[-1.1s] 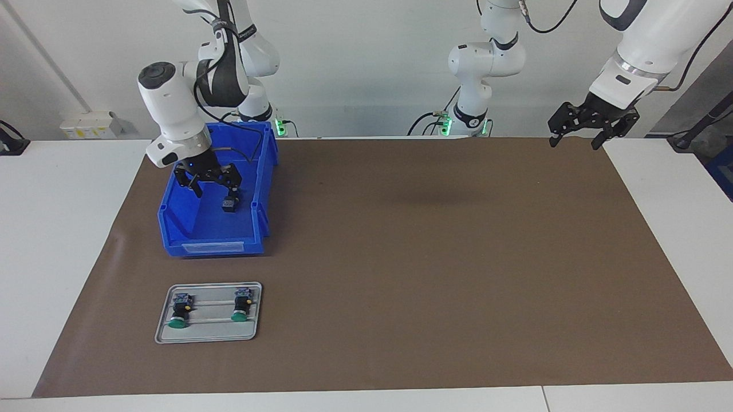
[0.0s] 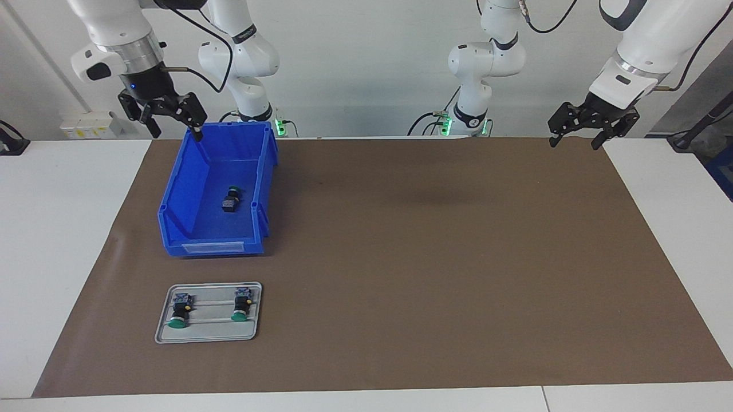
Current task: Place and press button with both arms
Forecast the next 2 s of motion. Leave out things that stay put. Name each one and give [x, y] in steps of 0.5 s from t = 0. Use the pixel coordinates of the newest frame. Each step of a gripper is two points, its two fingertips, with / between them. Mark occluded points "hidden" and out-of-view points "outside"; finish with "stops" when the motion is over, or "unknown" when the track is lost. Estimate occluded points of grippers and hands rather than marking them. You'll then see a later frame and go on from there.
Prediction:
robot's right gripper: [145, 130]/[186, 135] [147, 147]/[187, 152] [143, 146]/[184, 150] [151, 147]/[193, 152] [159, 147]/[201, 152]

